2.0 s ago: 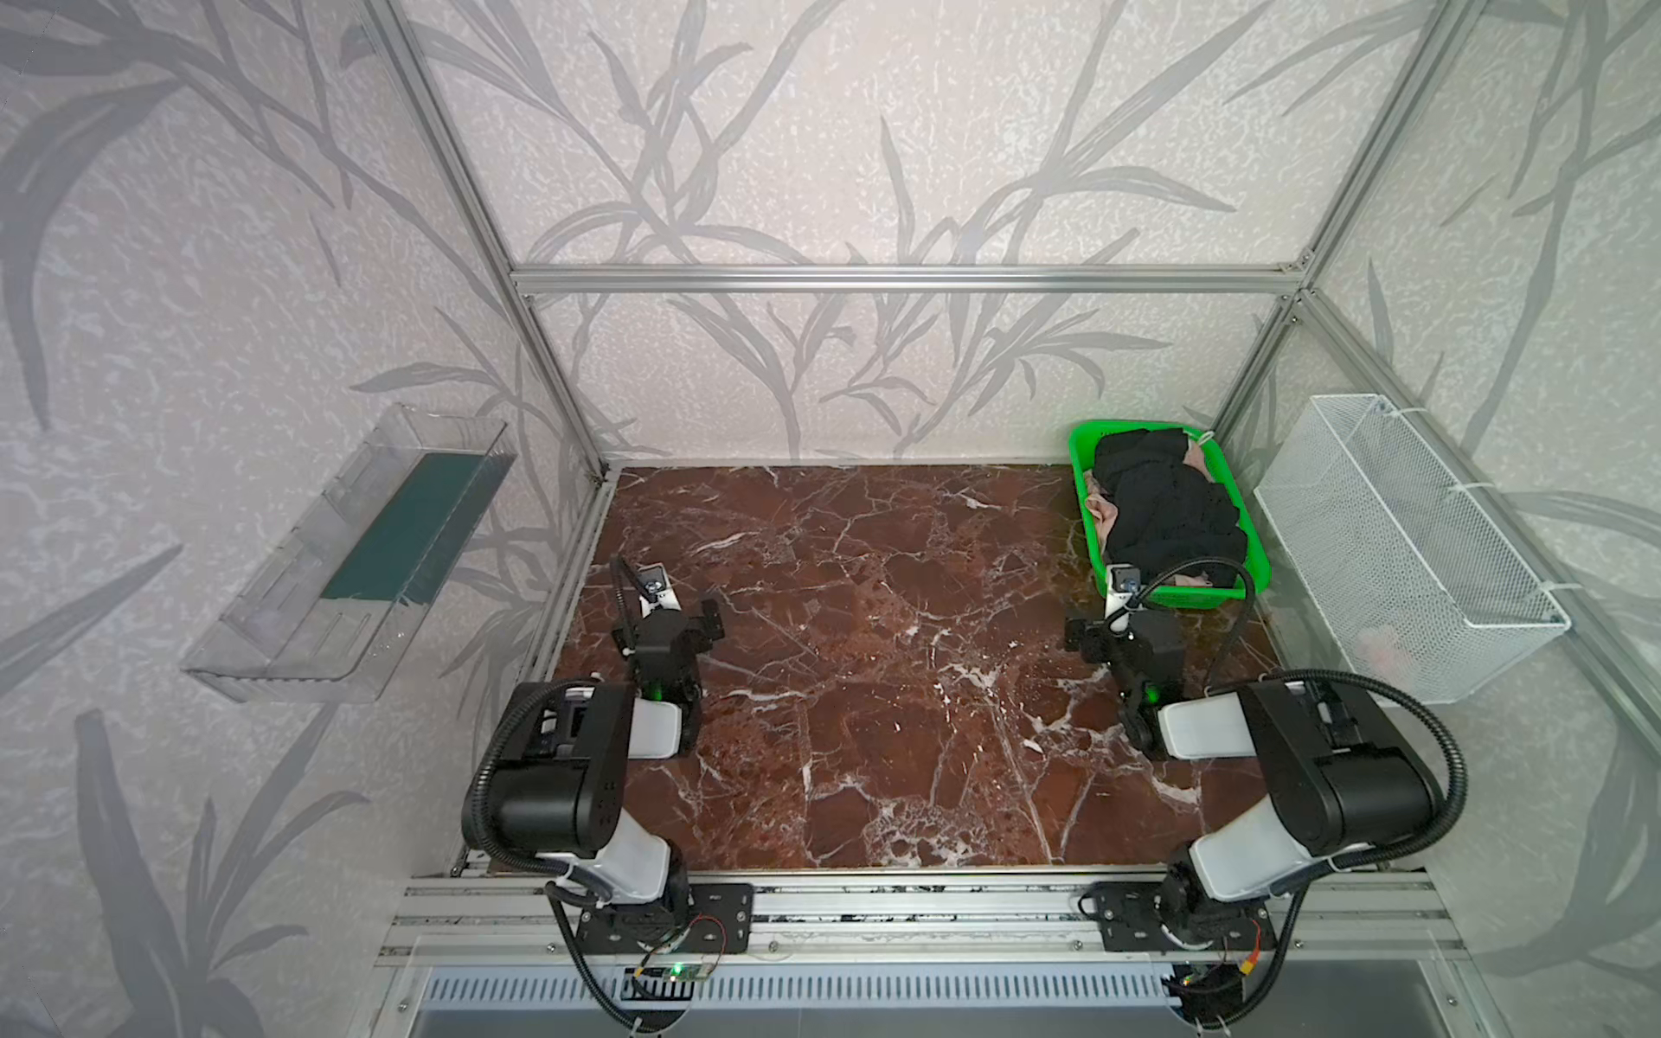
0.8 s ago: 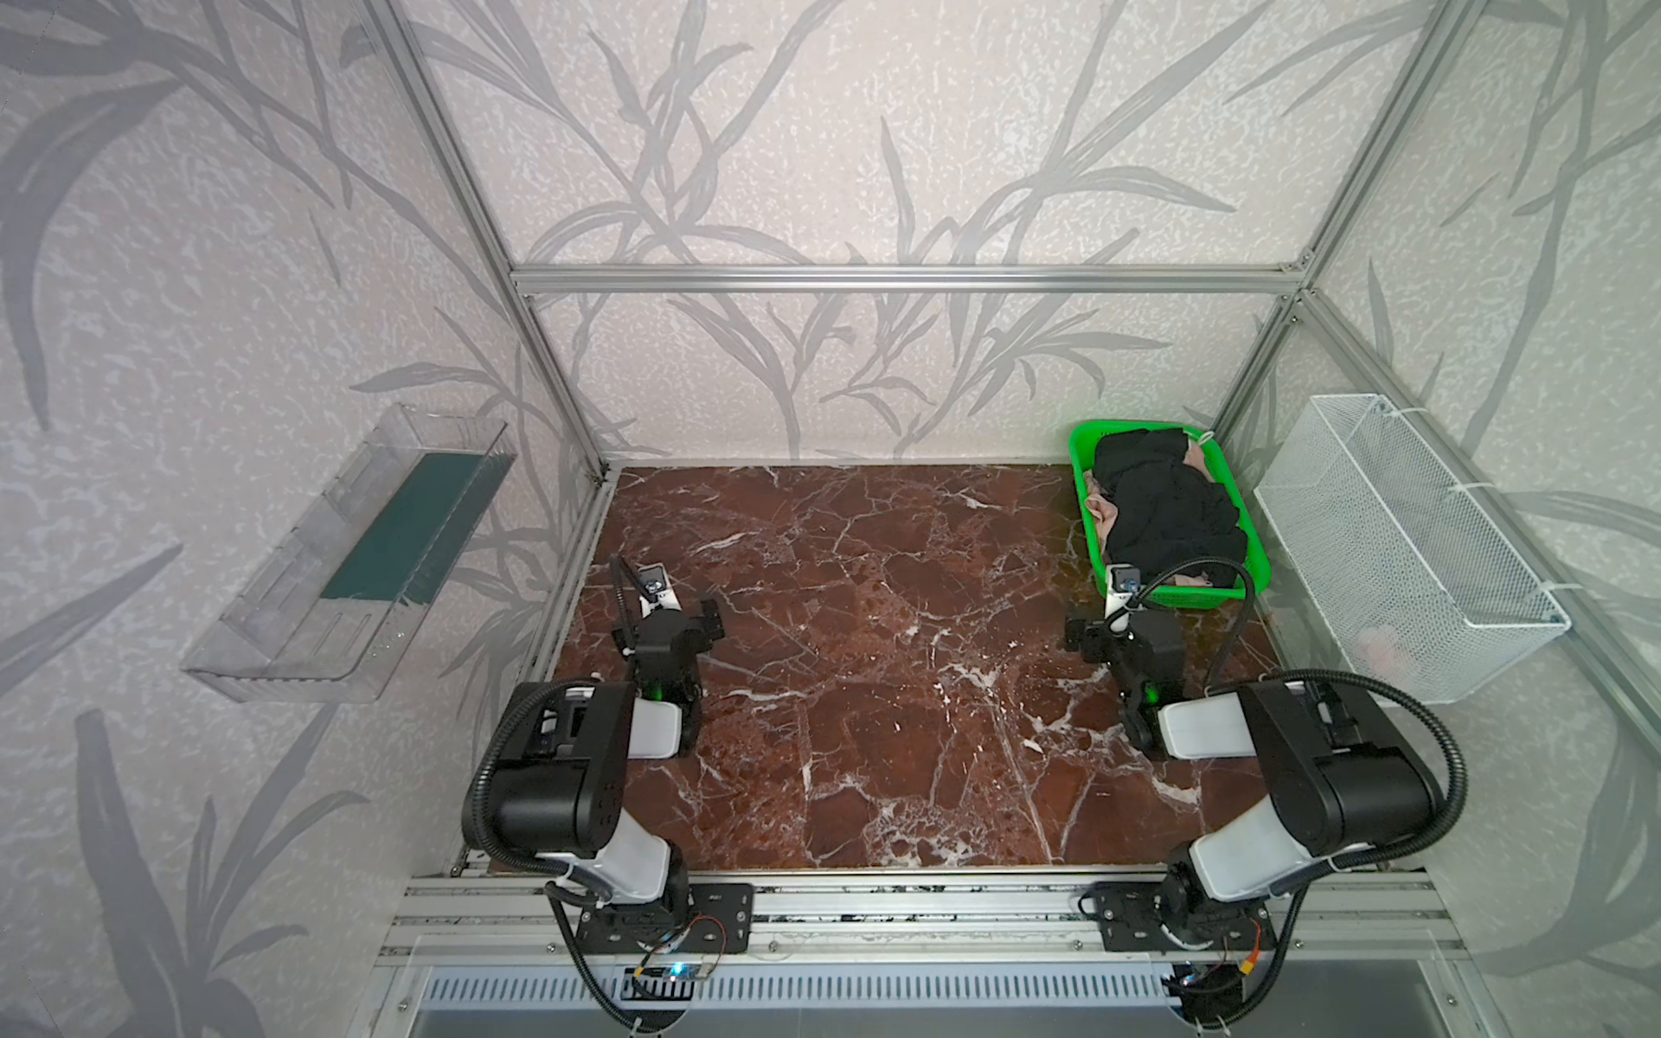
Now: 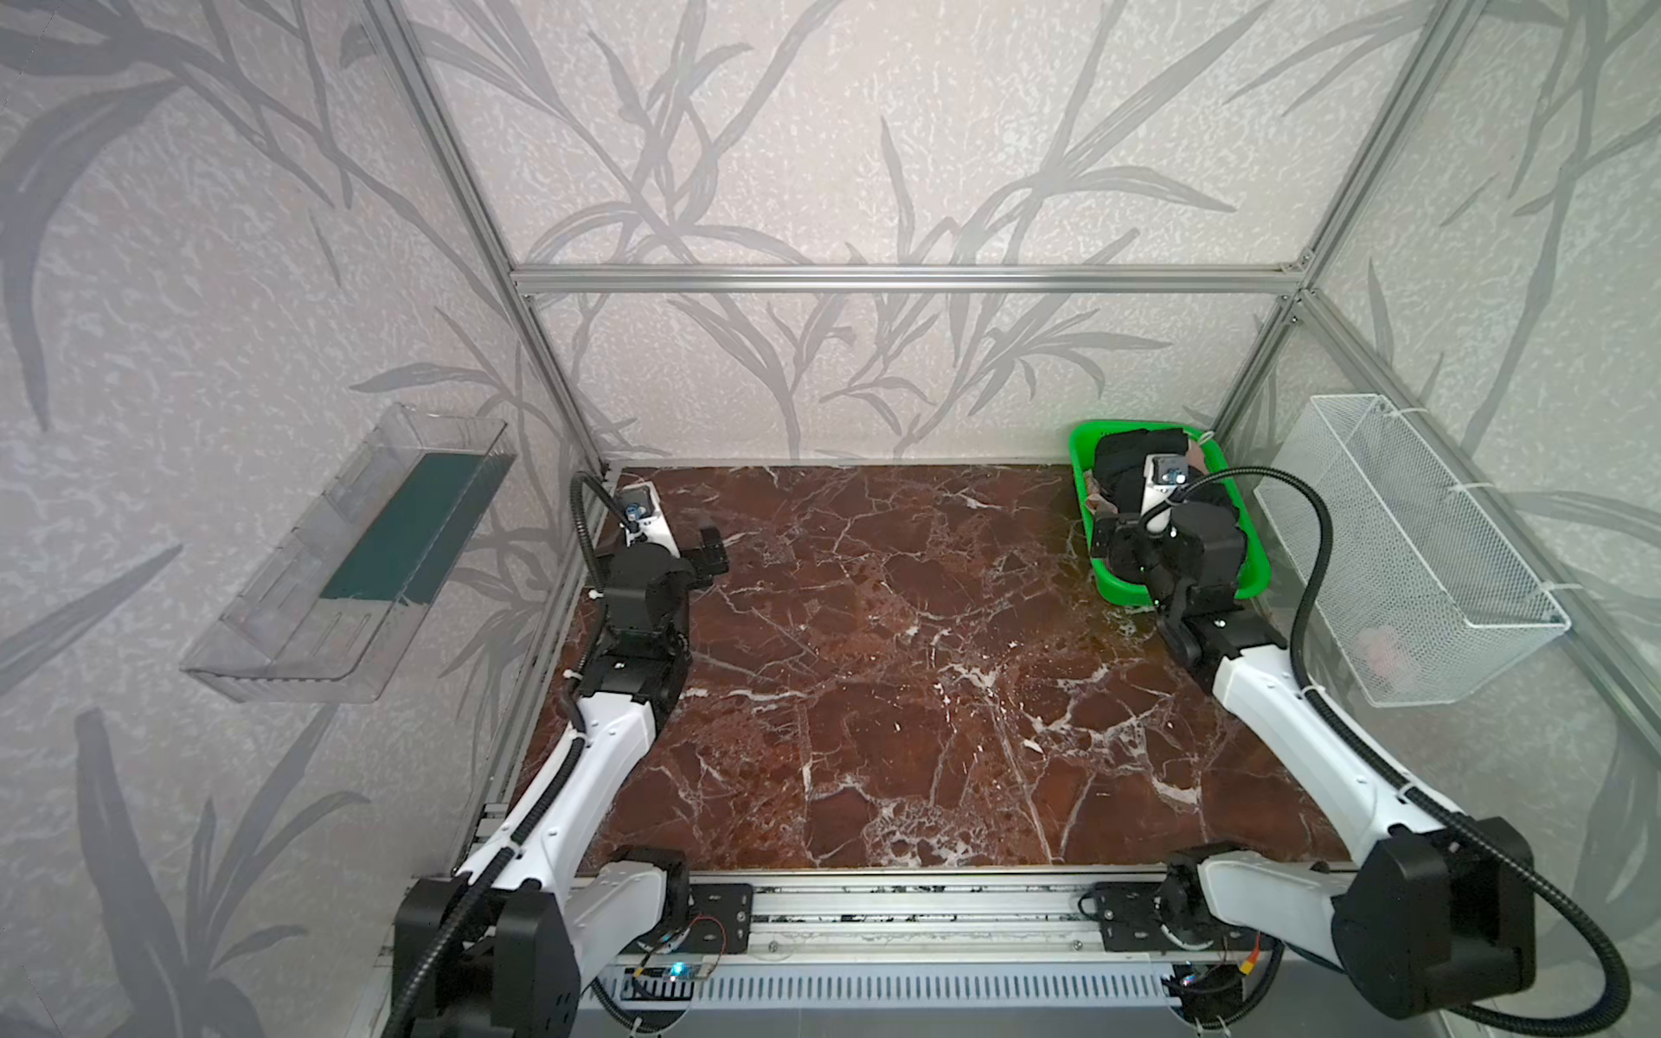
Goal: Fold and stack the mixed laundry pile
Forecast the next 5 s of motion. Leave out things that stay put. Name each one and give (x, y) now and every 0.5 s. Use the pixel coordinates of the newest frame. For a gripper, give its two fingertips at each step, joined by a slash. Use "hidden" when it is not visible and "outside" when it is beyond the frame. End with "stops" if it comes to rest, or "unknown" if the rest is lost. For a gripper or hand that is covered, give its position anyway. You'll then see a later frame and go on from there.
black t-shirt: (1165, 511) (1165, 511) (1165, 511) (1165, 511) (1179, 500) (1062, 429) (977, 605) (971, 657) (969, 649) (962, 620) (940, 574)
robot's left gripper: (629, 529)/(700, 514) (685, 547)/(749, 543) (707, 563)/(768, 559) (708, 564)/(769, 560) (714, 567)/(773, 561) (725, 557)/(779, 552) (727, 563)/(780, 560) (807, 633)/(852, 636) (869, 649)/(886, 650) (844, 578)/(844, 578) (731, 508)/(731, 508)
robot's right gripper: (1103, 506)/(1175, 504) (1124, 502)/(1168, 504) (1126, 519)/(1159, 523) (1142, 524)/(1148, 524) (1166, 457)/(1167, 457) (1135, 297)/(1137, 297) (1010, 593)/(1027, 589) (992, 618)/(1034, 609) (986, 654)/(1019, 648) (1037, 610)/(1038, 609) (1067, 518)/(1069, 517)

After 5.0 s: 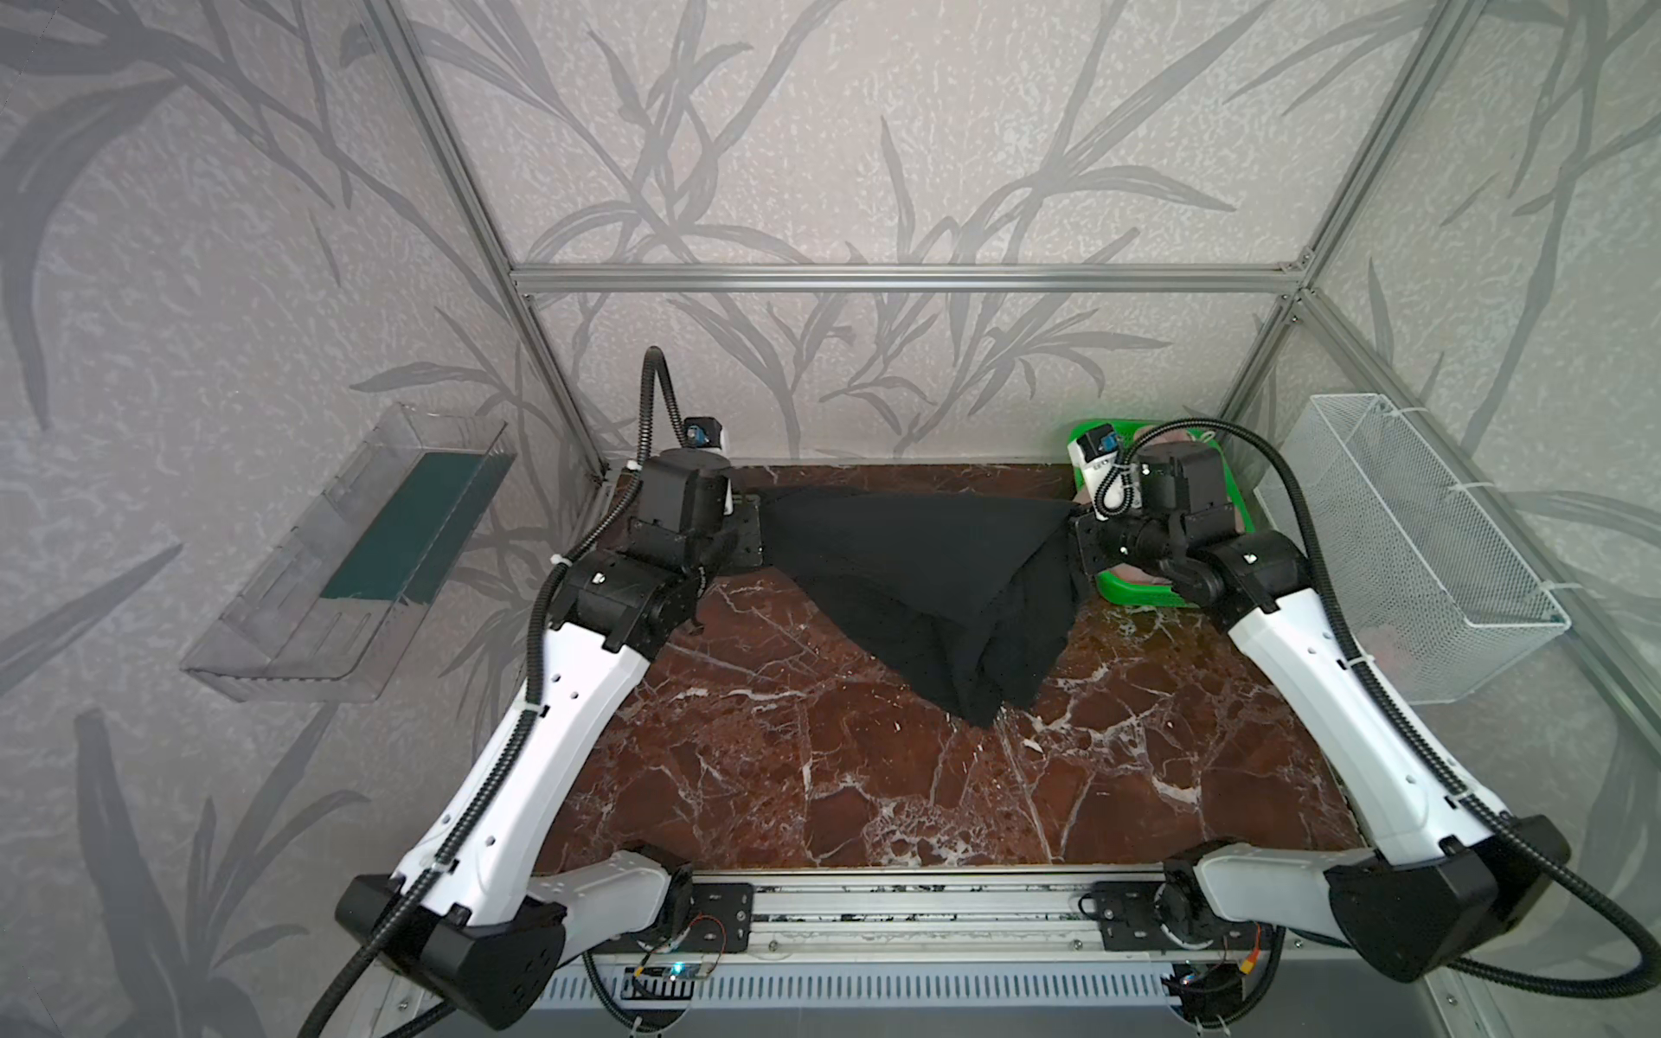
black t-shirt: (942, 576) (912, 539) (810, 602) (857, 641) (884, 649) (906, 650) (927, 651) (922, 650) (878, 649) (843, 662) (843, 664)
robot's left gripper: (736, 507)/(736, 507) (698, 471)/(698, 471) (615, 439)/(615, 439) (779, 393)/(779, 393) (826, 466)/(880, 473) (762, 660)/(814, 657) (789, 694)/(821, 687) (797, 677)/(797, 677) (725, 532)/(725, 532) (701, 561)/(731, 559) (658, 632)/(712, 617)
robot's right gripper: (1068, 517)/(1070, 516) (1060, 463)/(1061, 462) (937, 584)/(938, 582) (986, 581)/(987, 580) (1026, 637)/(1064, 633) (959, 656)/(992, 638) (949, 677)/(976, 664) (964, 648)/(965, 647) (1038, 567)/(1038, 567) (1059, 658)/(1072, 657) (1028, 643)/(1064, 638)

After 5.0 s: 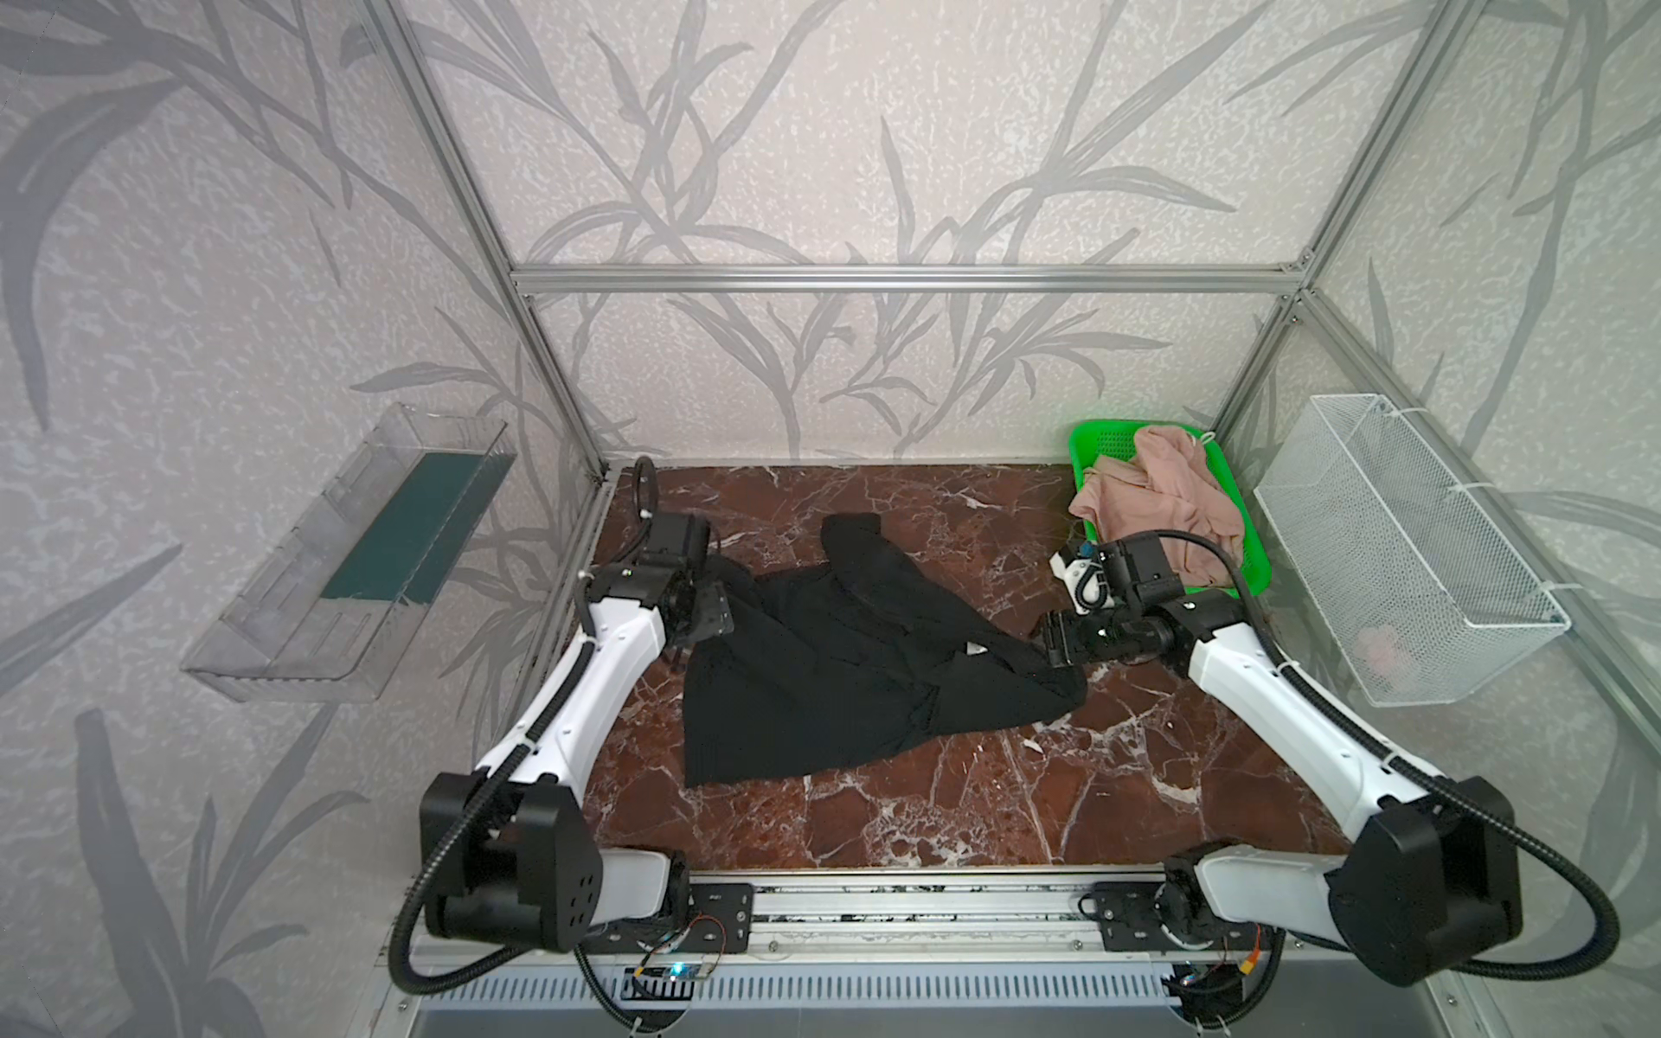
black t-shirt: (843, 664) (843, 664) (876, 632) (869, 615) stops
robot's left gripper: (658, 632)/(712, 617) (719, 707)/(742, 695) (755, 615)/(773, 606) (692, 635)/(729, 617) (694, 691)/(721, 677) (708, 677)/(714, 674) (709, 678)/(709, 678) (694, 672)/(694, 672) stops
robot's right gripper: (1028, 643)/(1064, 638) (988, 674)/(1012, 676) (1013, 635)/(1036, 641) (976, 623)/(1006, 617) (956, 621)/(984, 610) (958, 636)/(984, 624) (970, 639)/(973, 638) (993, 632)/(994, 632) (992, 709)/(1007, 706) (977, 692)/(1004, 686) (972, 712)/(999, 707)

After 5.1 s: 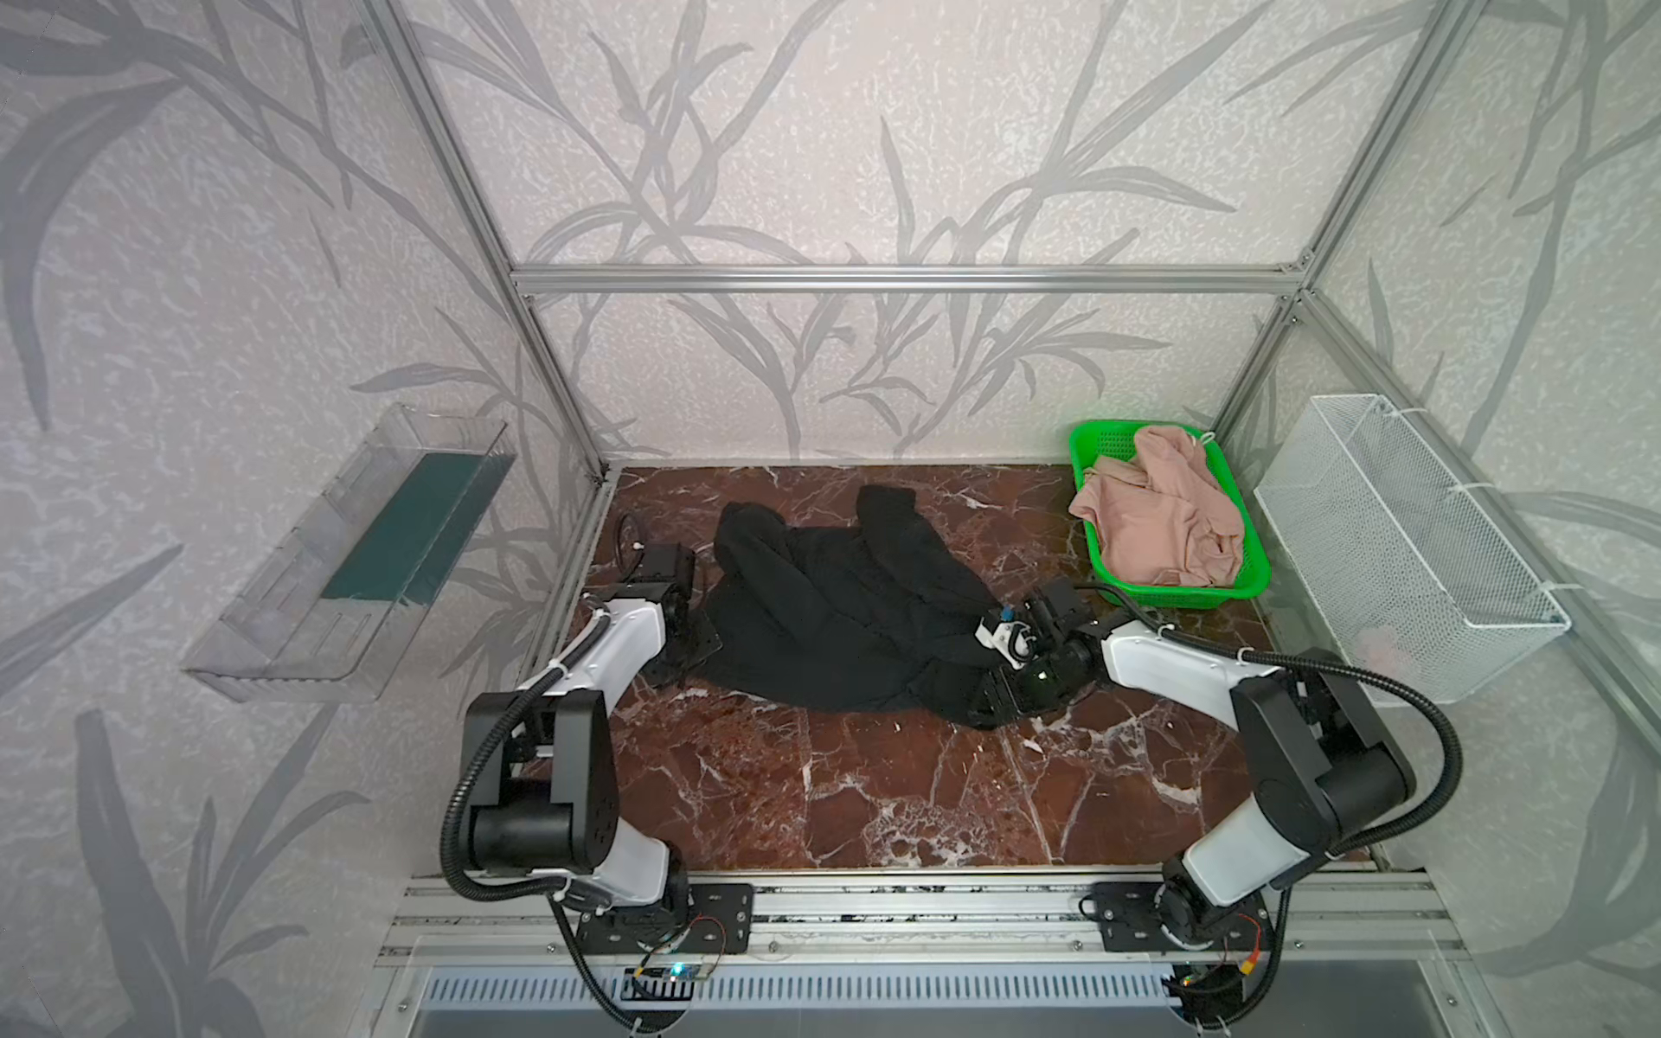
black t-shirt: (859, 618) (859, 618) (859, 616) (859, 614) (859, 613) (859, 607) (863, 583) (906, 621) (899, 631) (908, 437) (881, 557)
robot's left gripper: (690, 664)/(690, 664) (690, 661)/(690, 661) (690, 655)/(690, 655) (692, 652)/(692, 652) (693, 651)/(693, 651) (681, 643)/(681, 643) (630, 577)/(630, 577) (632, 556)/(632, 556) (643, 464)/(643, 464) (586, 317)/(586, 317) (649, 571)/(649, 571)
robot's right gripper: (970, 716)/(997, 712) (974, 720)/(1000, 717) (998, 724)/(1031, 721) (990, 720)/(1022, 727) (995, 734)/(1004, 737) (1026, 667)/(1028, 667) (1099, 547)/(1101, 547) (1236, 503)/(1237, 502) (1104, 436)/(1106, 435) (1245, 255)/(1248, 254) (1078, 567)/(1079, 566)

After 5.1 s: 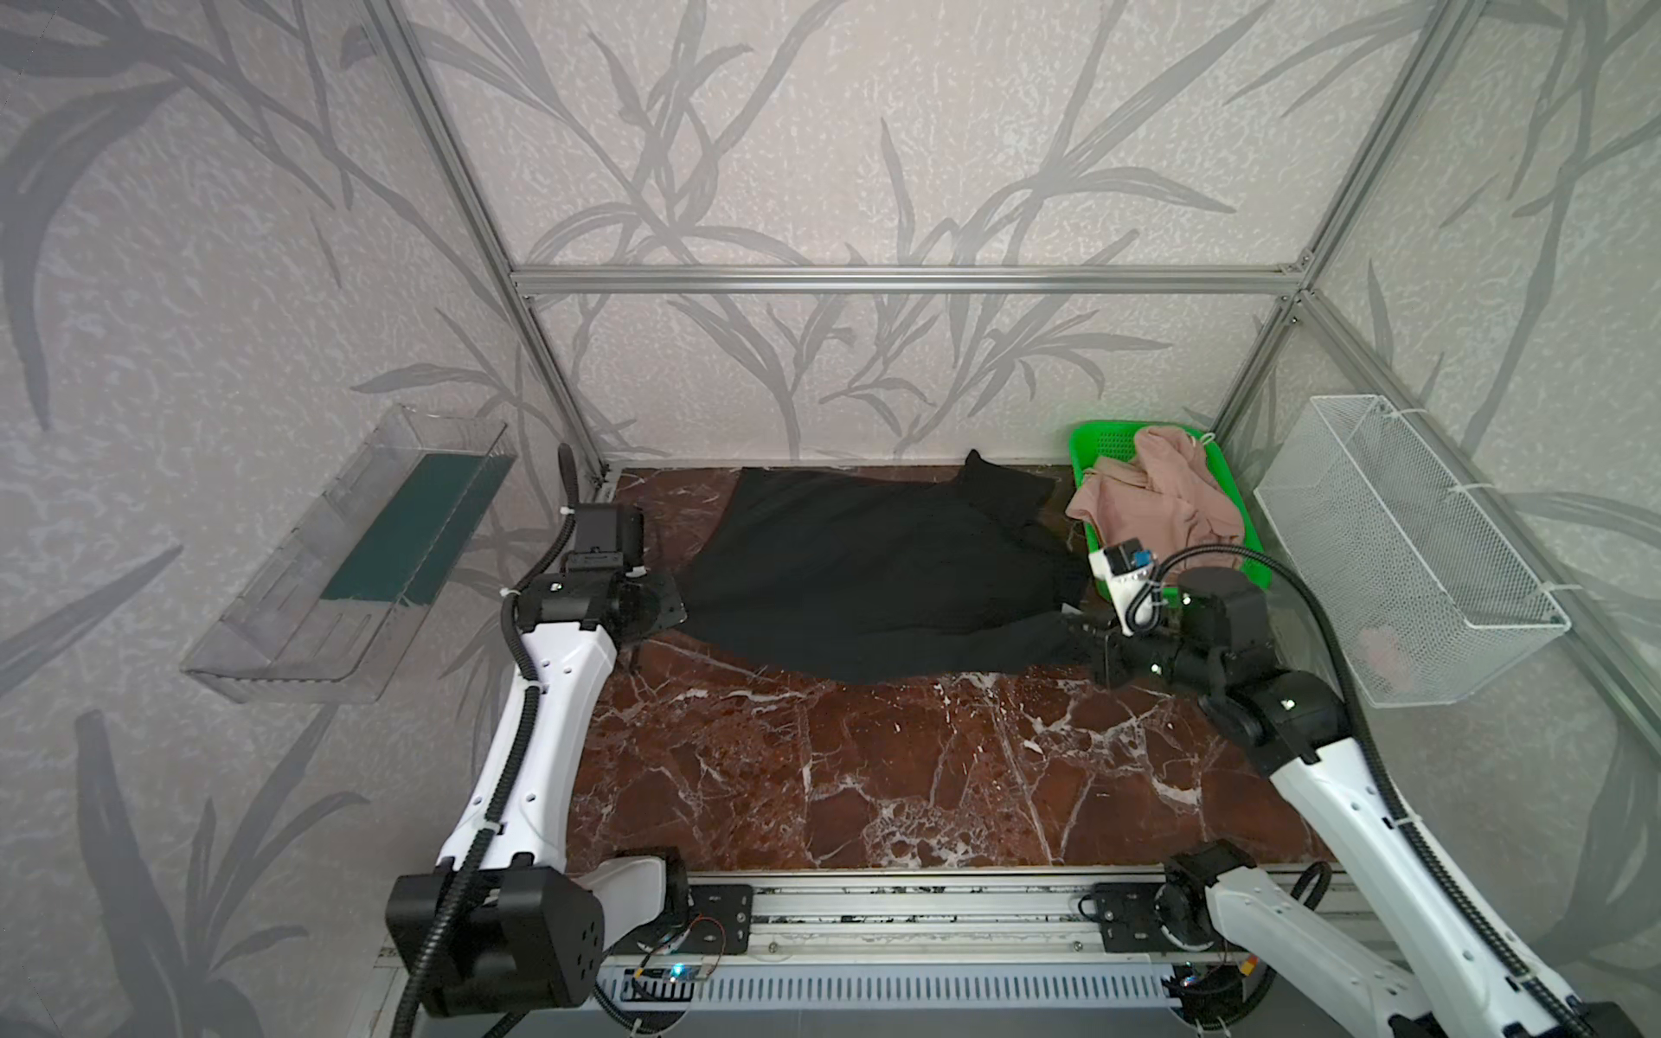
black t-shirt: (877, 573) (858, 640) (843, 645) (838, 640) (836, 637) (836, 637) (843, 634) (858, 626) (895, 616) stops
robot's left gripper: (654, 609)/(654, 609) (636, 668)/(636, 668) (610, 694)/(610, 694) (609, 710)/(609, 710) (606, 680)/(620, 668) (602, 697)/(633, 672) (641, 706)/(667, 685) (666, 672)/(688, 655) (680, 643)/(711, 627) (665, 693)/(691, 679) (669, 698)/(669, 698)
robot's right gripper: (1063, 620)/(1064, 619) (1064, 717)/(1065, 717) (1022, 653)/(1023, 653) (1012, 608)/(1013, 608) (996, 596)/(997, 596) (1022, 586)/(1060, 586) (1040, 676)/(1076, 684) (1079, 669)/(1080, 669) (1114, 687)/(1115, 687) stops

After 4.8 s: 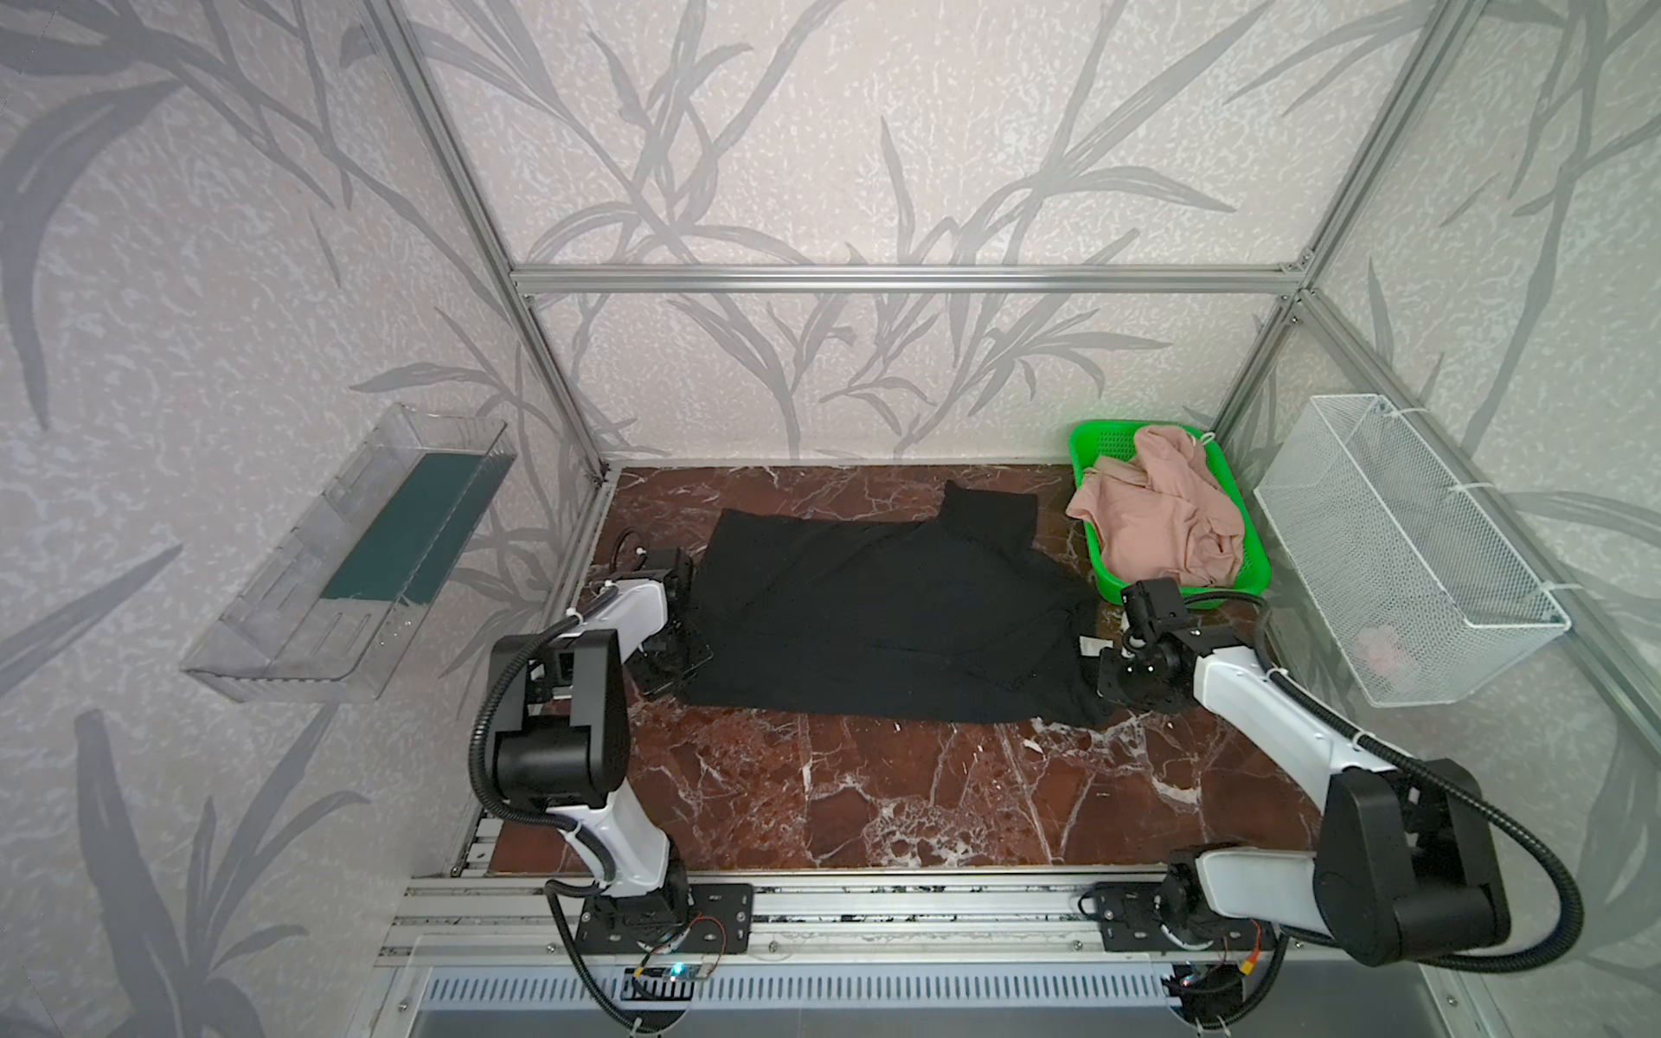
robot's left gripper: (675, 688)/(675, 688) (669, 725)/(669, 725) (668, 724)/(668, 724) (667, 724)/(667, 724) (666, 723)/(666, 723) (666, 723)/(666, 723) (666, 723)/(666, 723) (665, 720)/(665, 720) (661, 720)/(661, 720) (652, 719)/(652, 719) (633, 737)/(657, 713)
robot's right gripper: (1113, 693)/(1114, 693) (1107, 690)/(1130, 696) (1021, 673)/(1050, 671) (996, 691)/(1018, 692) (996, 671)/(996, 671) (955, 617)/(956, 617) (958, 593)/(985, 586) (1058, 665)/(1093, 666) (1076, 716)/(1093, 719) (1085, 714)/(1102, 716) (1079, 699)/(1120, 704)

